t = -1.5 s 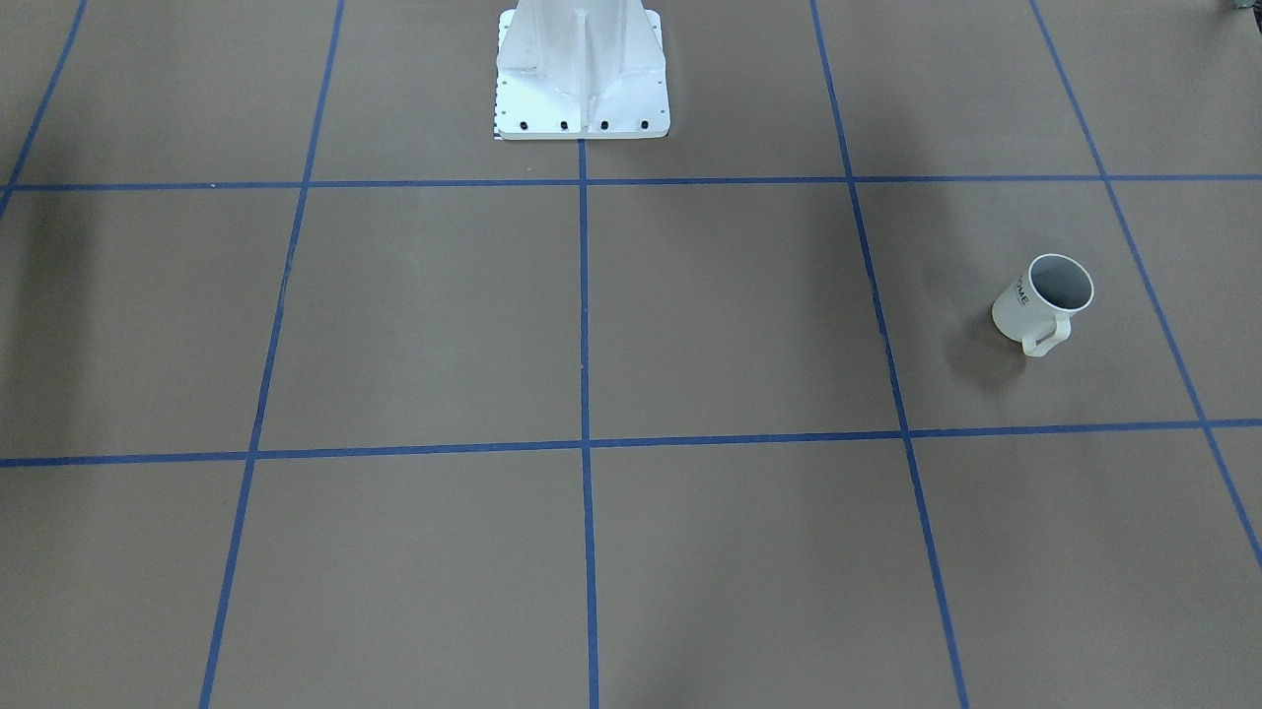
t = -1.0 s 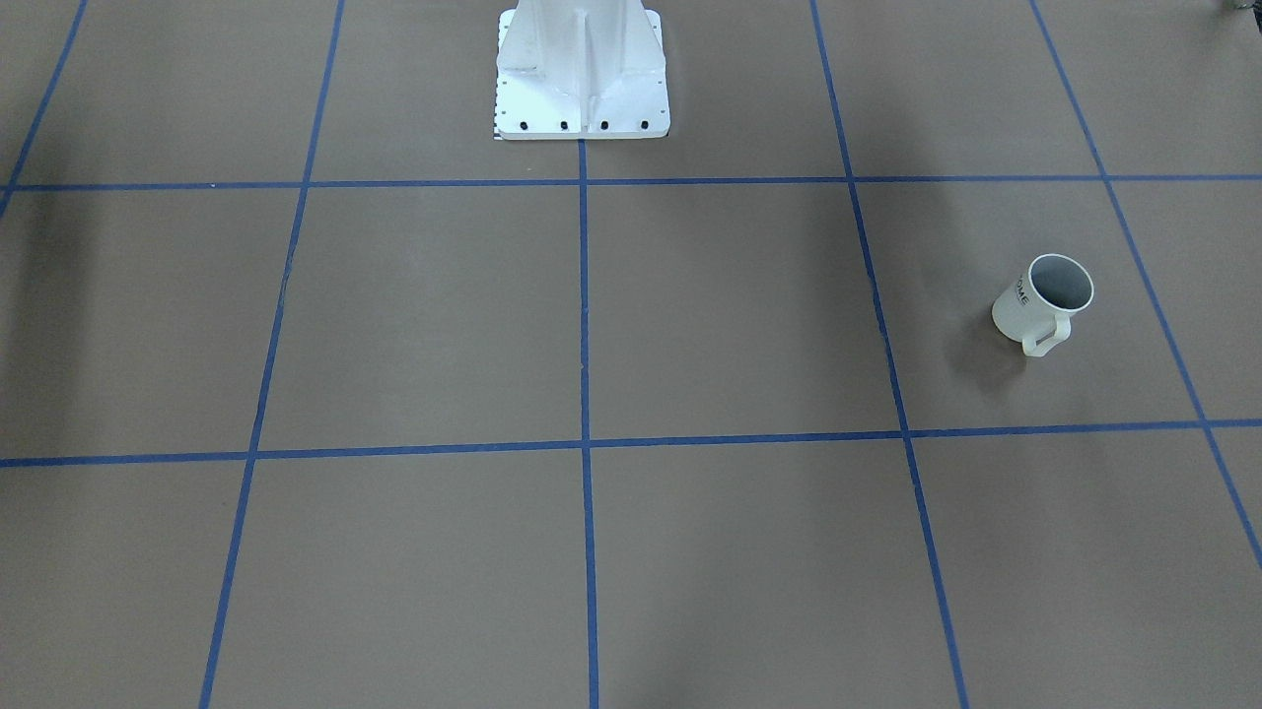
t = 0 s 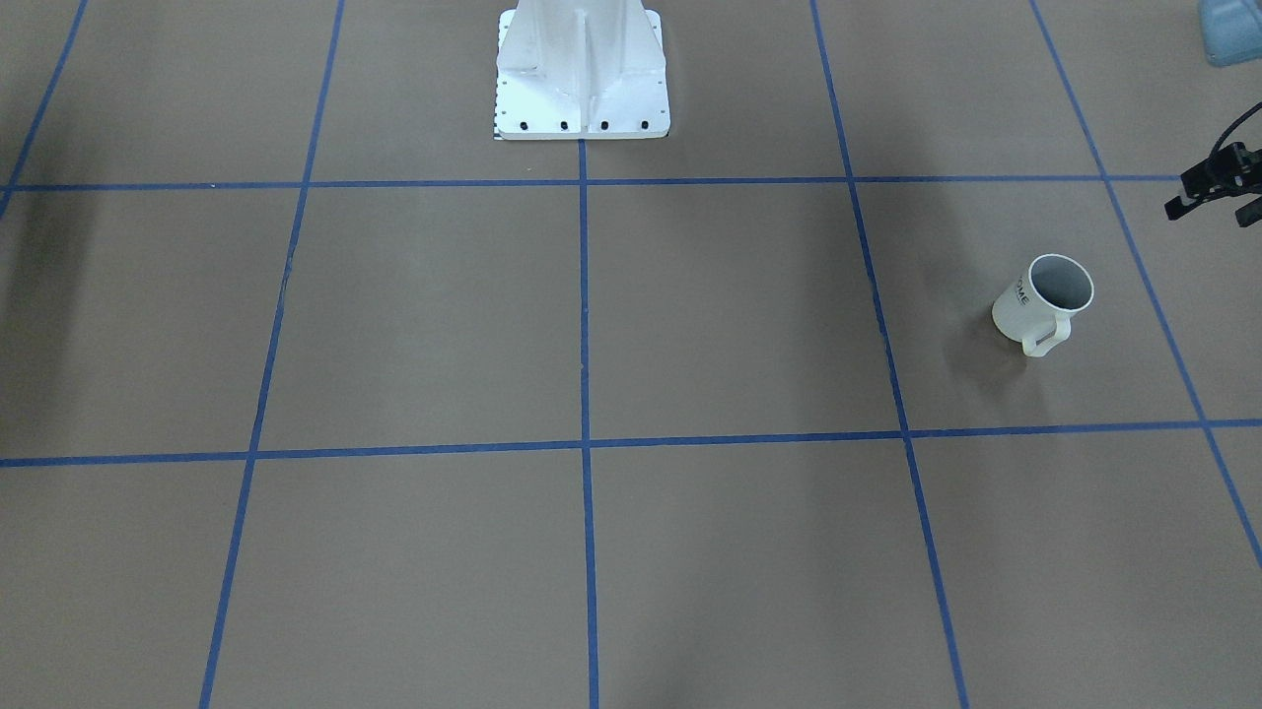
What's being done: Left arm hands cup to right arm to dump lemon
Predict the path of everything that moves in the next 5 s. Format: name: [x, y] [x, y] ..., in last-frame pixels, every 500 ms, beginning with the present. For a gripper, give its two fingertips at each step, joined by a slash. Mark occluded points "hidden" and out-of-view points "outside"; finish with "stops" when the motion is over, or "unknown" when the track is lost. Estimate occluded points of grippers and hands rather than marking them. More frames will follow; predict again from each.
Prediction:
white mug: [1041, 305] [1041, 305] [1041, 305] [1036, 306] [1015, 307] [903, 317] [780, 328] [682, 346] [593, 368] [561, 364] [542, 354]
yellow lemon slices: hidden hidden hidden hidden hidden hidden hidden hidden [574, 374] [558, 364] [539, 351]
robot's left gripper: [1232, 223]/[1167, 216] [1158, 271]/[1093, 261] [1145, 303]/[1079, 292] [1116, 313]/[1063, 303] [1054, 305]/[1051, 305] [993, 312]/[990, 312] [829, 313]/[827, 314] [702, 339]/[700, 340] [624, 351]/[621, 352] [567, 344]/[564, 345] [558, 330]/[555, 332]
robot's right gripper: outside outside outside outside outside outside [199, 382]/[126, 392] [440, 340]/[371, 354] [552, 277]/[482, 299] [572, 275]/[497, 293] [553, 285]/[471, 295]

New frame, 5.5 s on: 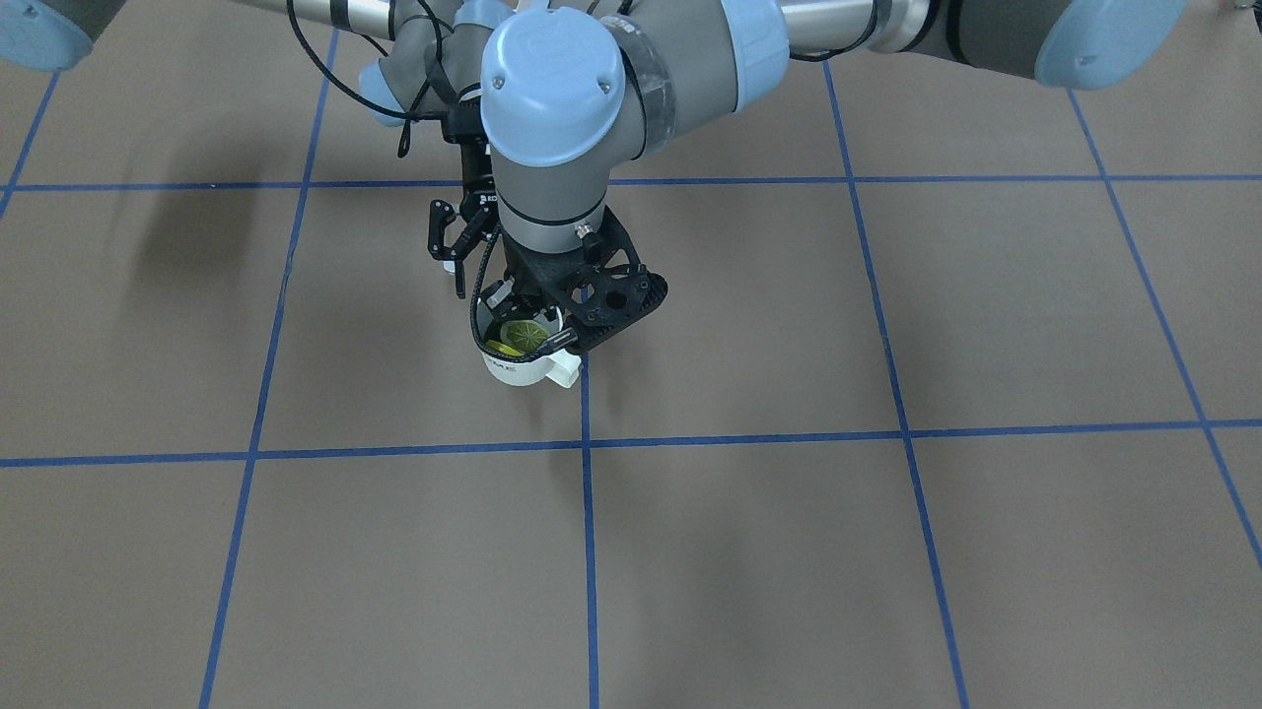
white mug: [524, 345] [517, 325] [510, 306] [504, 290] [499, 284] [490, 278] [481, 272] hidden hidden hidden hidden
yellow lemon slices: [521, 339] [513, 319] [506, 300] [500, 284] [498, 279] [490, 276] [483, 274] hidden hidden hidden hidden
robot's left gripper: [548, 317]/[545, 318] [536, 290]/[533, 292] [532, 275]/[529, 277] [530, 265]/[527, 267] [528, 262]/[525, 264] [533, 250]/[511, 260] [576, 203]/[487, 235] [595, 211]/[504, 245] [598, 215]/[508, 250] stops
robot's right gripper: [540, 299]/[458, 304] [538, 304]/[456, 309] [538, 305]/[455, 309] [538, 304]/[455, 309] [534, 307]/[457, 311] [531, 308]/[457, 312] [520, 301]/[445, 309] [363, 303]/[298, 326] [128, 322]/[62, 339] outside outside

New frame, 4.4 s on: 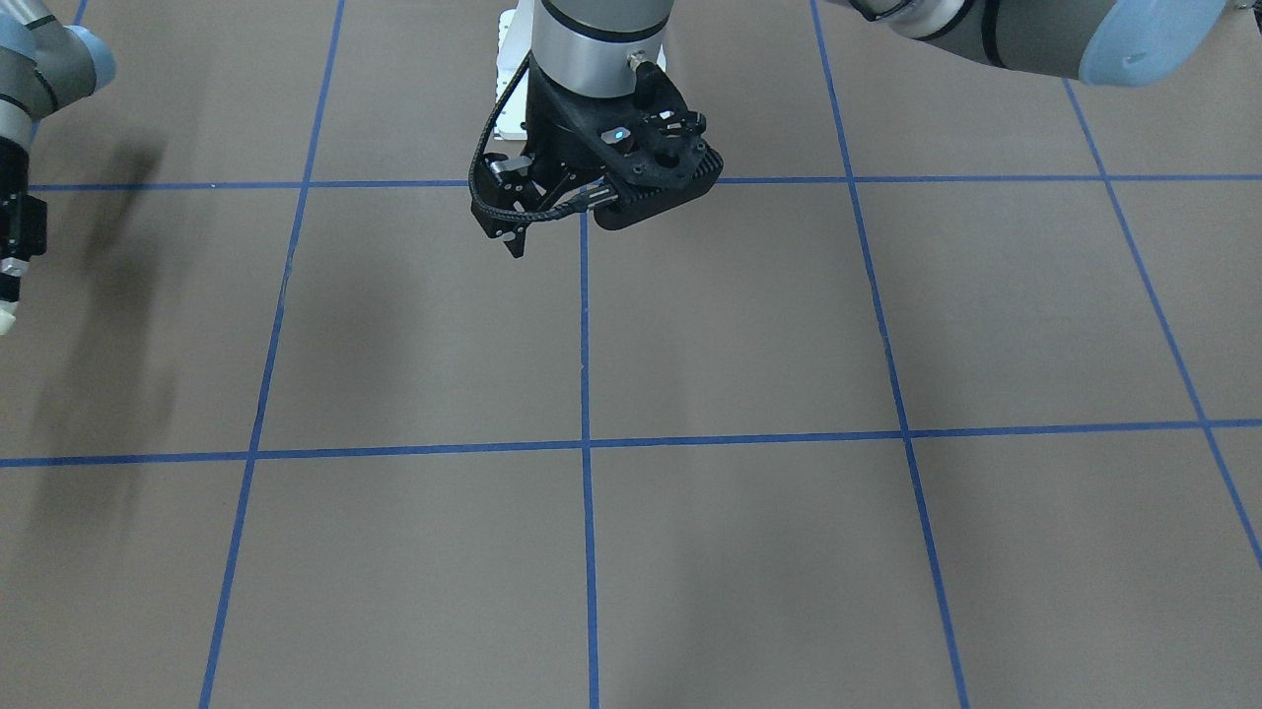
robot's left gripper: [601, 220]/[512, 256] [599, 221]/[511, 256] [593, 218]/[505, 253] [592, 218]/[504, 253] [593, 222]/[505, 256] [602, 232]/[513, 267] [606, 232]/[517, 268] [611, 234]/[521, 271] [618, 241]/[530, 279] [635, 260]/[546, 300] [661, 281]/[569, 315]

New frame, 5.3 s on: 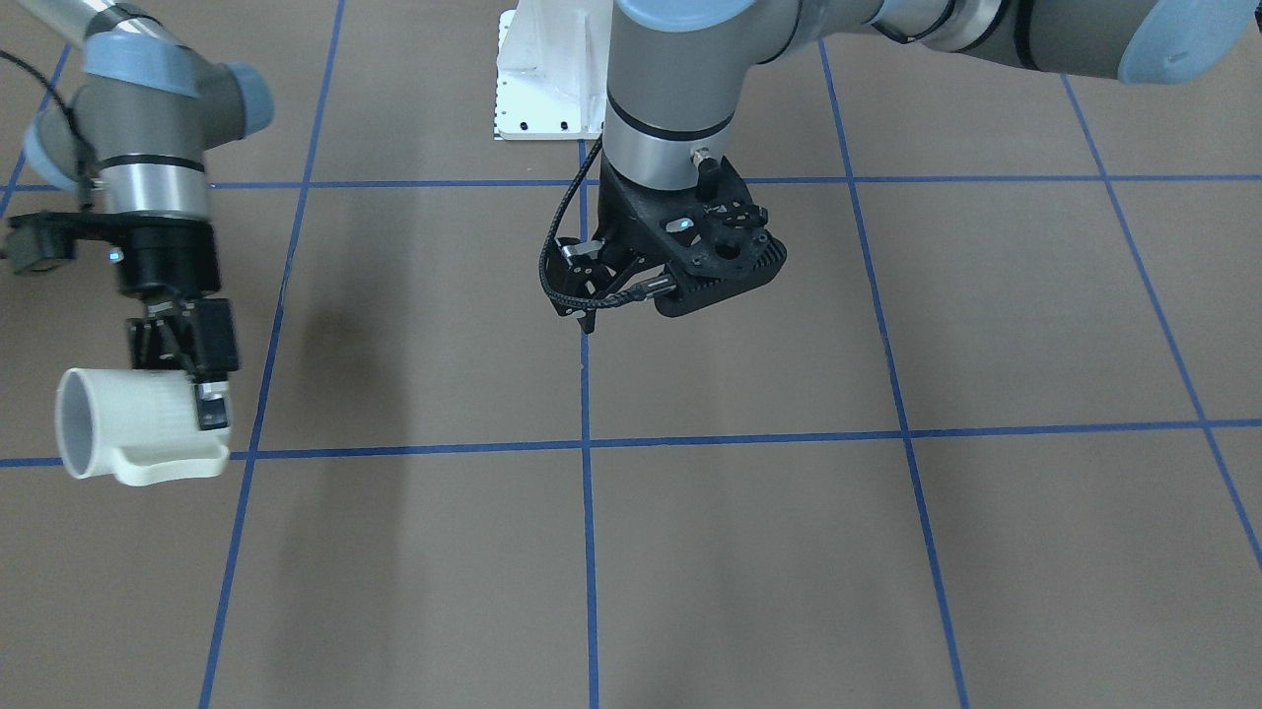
white mug: [142, 423] [373, 359] [480, 331] [516, 324] [546, 319] [544, 316] [543, 314] [541, 312] [539, 309] [536, 307] [543, 299]
robot's left gripper: [674, 299]/[585, 332] [669, 316]/[588, 353] [630, 296]/[548, 340] [604, 287]/[525, 331] [601, 274]/[534, 311] [582, 251]/[520, 283] [577, 253]/[524, 280] [581, 258]/[530, 285] [583, 263]/[540, 286] [573, 268]/[550, 281] [562, 272]/[559, 273]
robot's right gripper: [189, 445]/[150, 447] [457, 373]/[388, 376] [550, 359]/[477, 357] [577, 344]/[502, 339] [581, 341]/[505, 337] [584, 338]/[507, 333] [579, 338]/[502, 333] [575, 338]/[498, 333] stops

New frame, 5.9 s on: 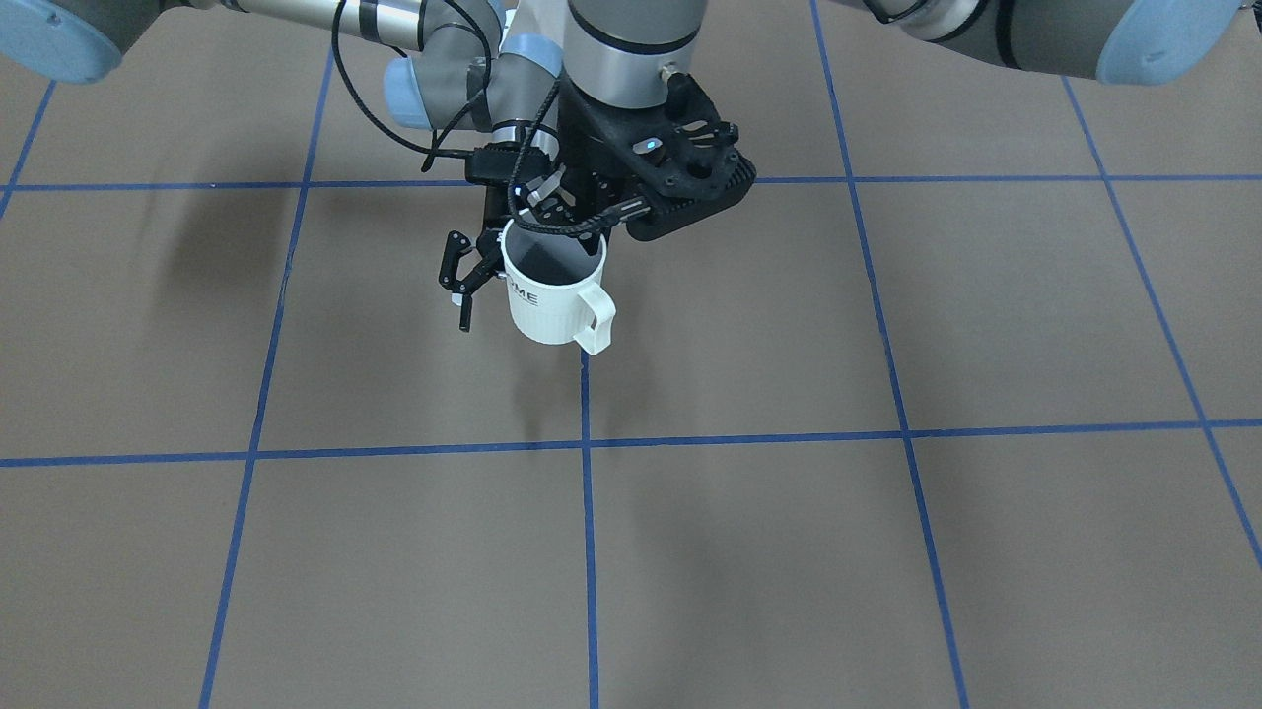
white mug: [556, 284] [722, 289] [888, 295] [1054, 301] [1065, 302] [1074, 303] [1071, 304] [1056, 304] [1042, 305] stops
robot's left gripper: [591, 253]/[588, 254] [758, 259]/[755, 260] [956, 283]/[953, 283] [1095, 291]/[1092, 291] [1123, 295]/[1121, 295] [1121, 294]/[1118, 294] [1098, 289]/[1096, 290] [1068, 289]/[1066, 289] [1079, 285]/[1052, 286] [1160, 269]/[1096, 271] outside/[1211, 263]
robot's right gripper: [544, 345]/[461, 340] [461, 367]/[371, 368] [306, 370]/[205, 382] [50, 343]/outside outside outside outside outside outside outside outside

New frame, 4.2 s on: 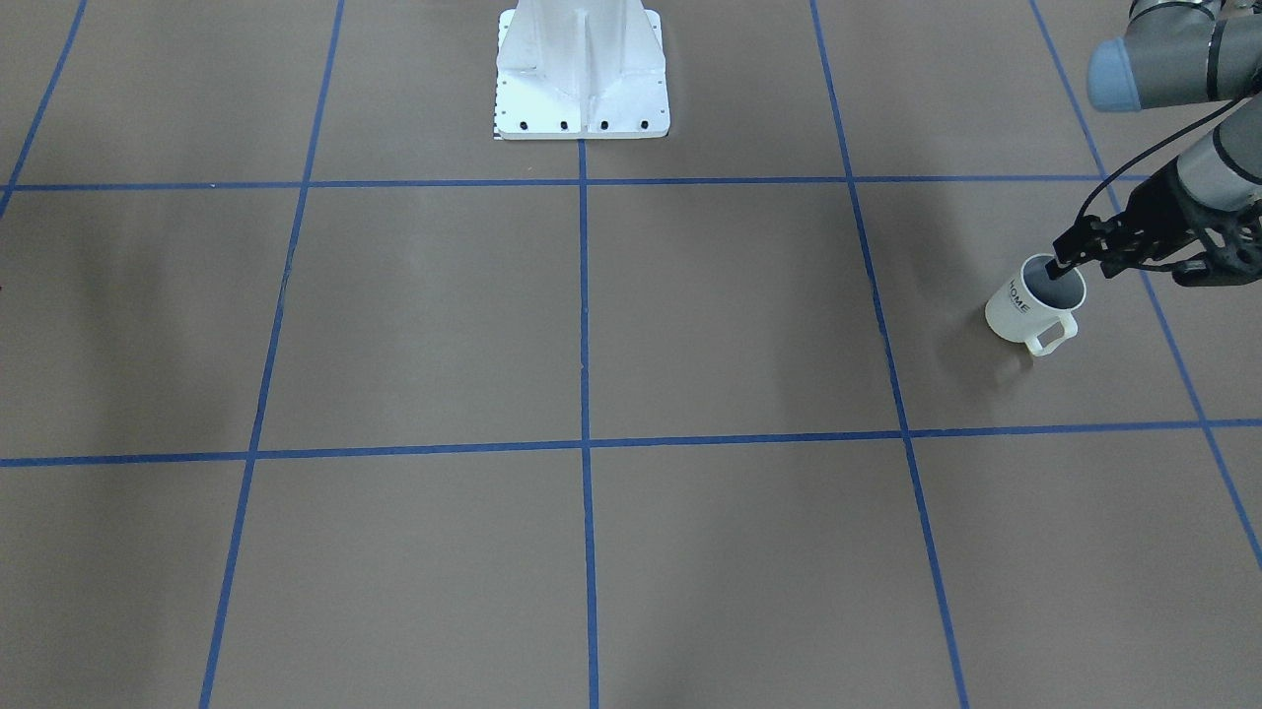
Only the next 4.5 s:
robot's left gripper: [1099, 275]/[1051, 277] [1226, 267]/[1155, 266] outside/[1245, 269] outside outside outside outside outside stops

